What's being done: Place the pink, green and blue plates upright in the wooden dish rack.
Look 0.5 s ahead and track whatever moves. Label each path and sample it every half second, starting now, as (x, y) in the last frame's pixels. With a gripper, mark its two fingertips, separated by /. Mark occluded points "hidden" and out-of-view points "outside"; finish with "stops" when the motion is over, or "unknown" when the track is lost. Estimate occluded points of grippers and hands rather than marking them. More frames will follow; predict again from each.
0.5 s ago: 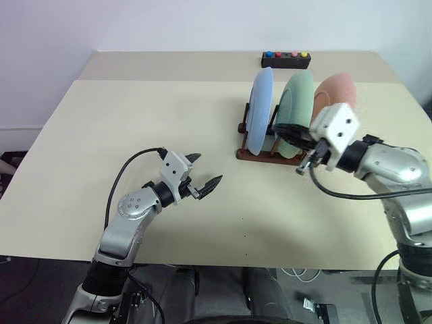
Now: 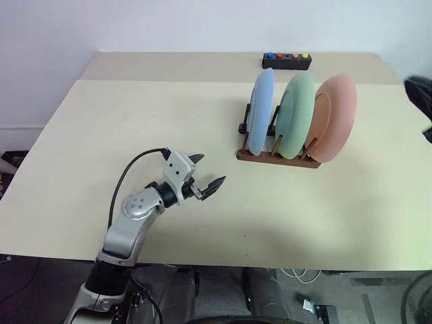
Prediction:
left gripper: (205, 155)/(226, 176) (169, 157)/(192, 173)
right gripper: (404, 82)/(409, 77) (358, 171)/(360, 169)

